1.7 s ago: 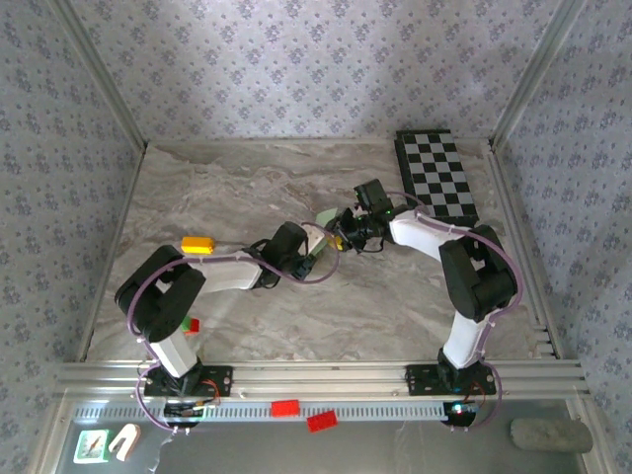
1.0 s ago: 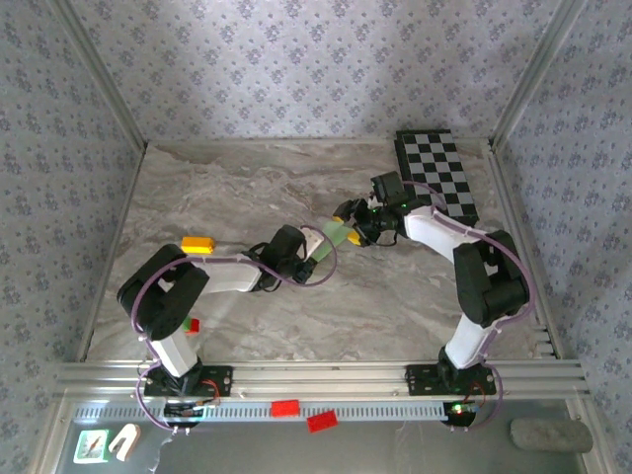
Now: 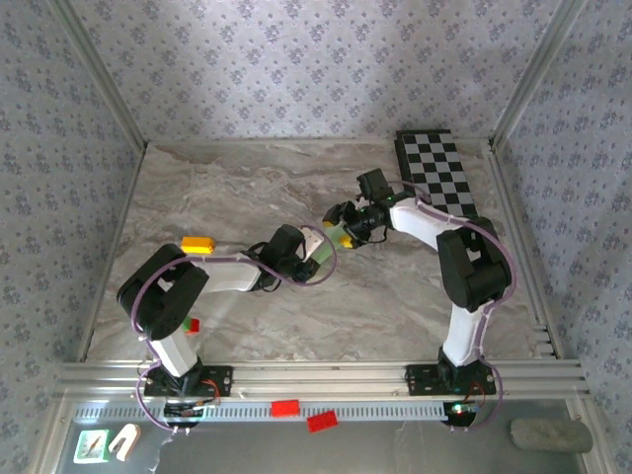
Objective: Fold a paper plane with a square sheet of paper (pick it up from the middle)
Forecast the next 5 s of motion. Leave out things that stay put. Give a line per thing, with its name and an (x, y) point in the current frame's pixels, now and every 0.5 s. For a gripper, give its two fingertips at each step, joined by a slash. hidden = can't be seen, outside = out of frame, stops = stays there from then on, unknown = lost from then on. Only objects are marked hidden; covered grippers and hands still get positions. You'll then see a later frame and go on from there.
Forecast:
robot's left gripper: (310, 260)/(316, 265) (308, 255)/(317, 263) (305, 258)/(317, 267) (305, 263)/(315, 271) (309, 260)/(315, 265) (312, 260)/(315, 263) (313, 261)/(315, 262) (311, 260)/(312, 261) (298, 254)/(299, 255) (299, 256)/(301, 257) (300, 256)/(306, 260)
robot's right gripper: (325, 225)/(339, 240) (328, 239)/(332, 243) (328, 239)/(330, 241) (328, 242)/(329, 243) (328, 240)/(333, 246) (327, 239)/(335, 249) (327, 235)/(339, 249) (344, 218)/(358, 235) (342, 234)/(348, 239) (331, 238)/(333, 239) (332, 244)/(334, 245)

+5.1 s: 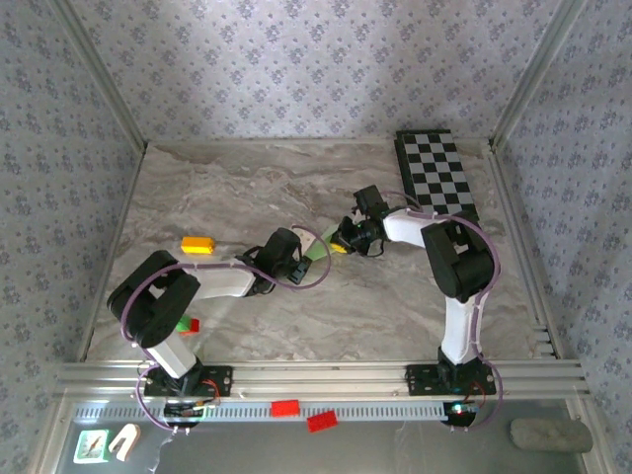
light green folded paper: (324, 242) (325, 243) (328, 242) (331, 241) (335, 244) (339, 245) (336, 246) (315, 243) stops
robot's left gripper: (301, 256)/(307, 260) (306, 259)/(309, 261) (308, 261)/(309, 262) (308, 262)/(309, 262) (315, 266)/(315, 266) (318, 268)/(319, 268) (318, 267)/(319, 267) (294, 267)/(295, 267) (303, 261)/(303, 262) (302, 263)/(303, 263) (304, 260)/(308, 264)
robot's right gripper: (333, 245)/(334, 246) (333, 246)/(334, 247) (331, 240)/(337, 245) (351, 232)/(360, 240) (351, 232)/(360, 240) (356, 230)/(368, 239) (358, 228)/(371, 238) (345, 229)/(359, 240) (317, 225)/(331, 238) (318, 248)/(326, 257) (321, 251)/(325, 255)

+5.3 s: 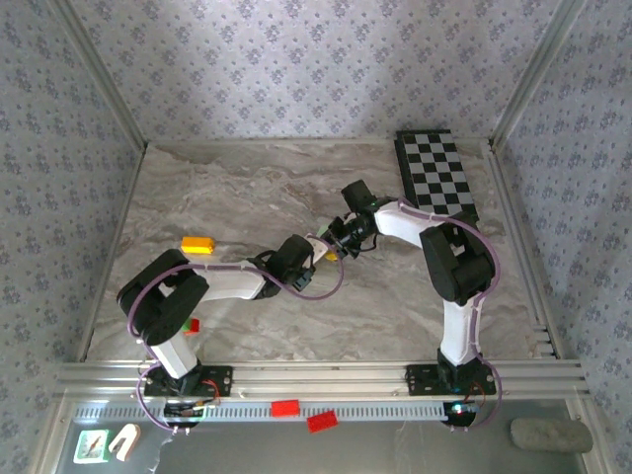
light green folded paper: (320, 245) (319, 246) (319, 246) (320, 248) (326, 249) (333, 249) (340, 251) (346, 255) stops
robot's left gripper: (305, 261)/(309, 265) (301, 260)/(309, 267) (298, 258)/(309, 266) (304, 266)/(311, 272) (308, 267)/(309, 268) (311, 270)/(311, 270) (315, 272)/(316, 272) (318, 275)/(318, 275) stops
robot's right gripper: (320, 249)/(326, 255) (322, 251)/(324, 253) (323, 251)/(324, 252) (322, 249)/(324, 251) (320, 244)/(329, 254) (328, 235)/(344, 251) (336, 228)/(353, 245) (350, 224)/(366, 240) (354, 223)/(368, 235) (338, 236)/(349, 242) (337, 243)/(348, 248)

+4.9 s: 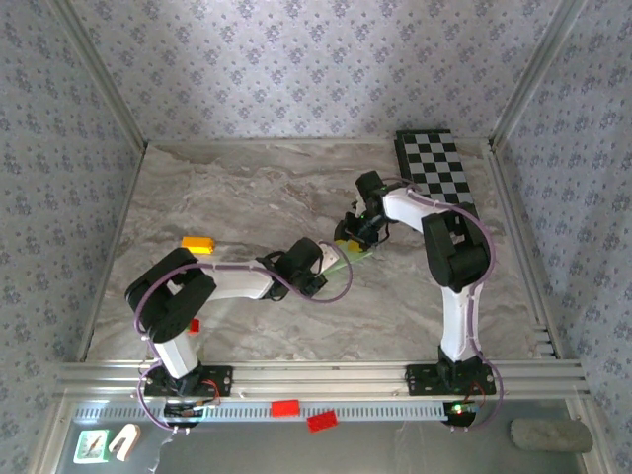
light green folded paper: (348, 255) (348, 255) (348, 255) (330, 246) (318, 242) (315, 243) stops
robot's left gripper: (319, 275)/(319, 276) (323, 278)/(323, 278) (326, 278)/(326, 279) (306, 271)/(306, 272) stops
robot's right gripper: (338, 243)/(349, 248) (337, 242)/(348, 247) (335, 240)/(348, 246) (349, 200)/(366, 210) (354, 225)/(370, 235) (330, 235)/(342, 240) (315, 250)/(319, 252) (307, 250)/(312, 251) stops

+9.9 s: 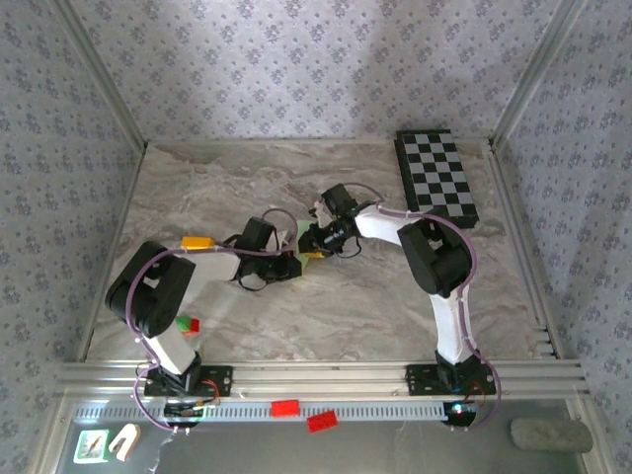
robot's left gripper: (302, 273)/(303, 273) (301, 274)/(302, 274) (301, 276)/(301, 275) (301, 276)/(301, 276) (301, 270)/(302, 270) (300, 266)/(301, 266) (298, 272)/(298, 272) (293, 282)/(293, 282) (294, 272)/(295, 272) stops
robot's right gripper: (300, 253)/(307, 254) (299, 250)/(305, 251) (298, 248)/(304, 250) (298, 251)/(305, 252) (300, 252)/(306, 253) (300, 251)/(305, 253) (300, 251)/(305, 253) (301, 252)/(306, 254) (301, 252)/(306, 254) (301, 252)/(306, 254) (310, 235)/(315, 236)

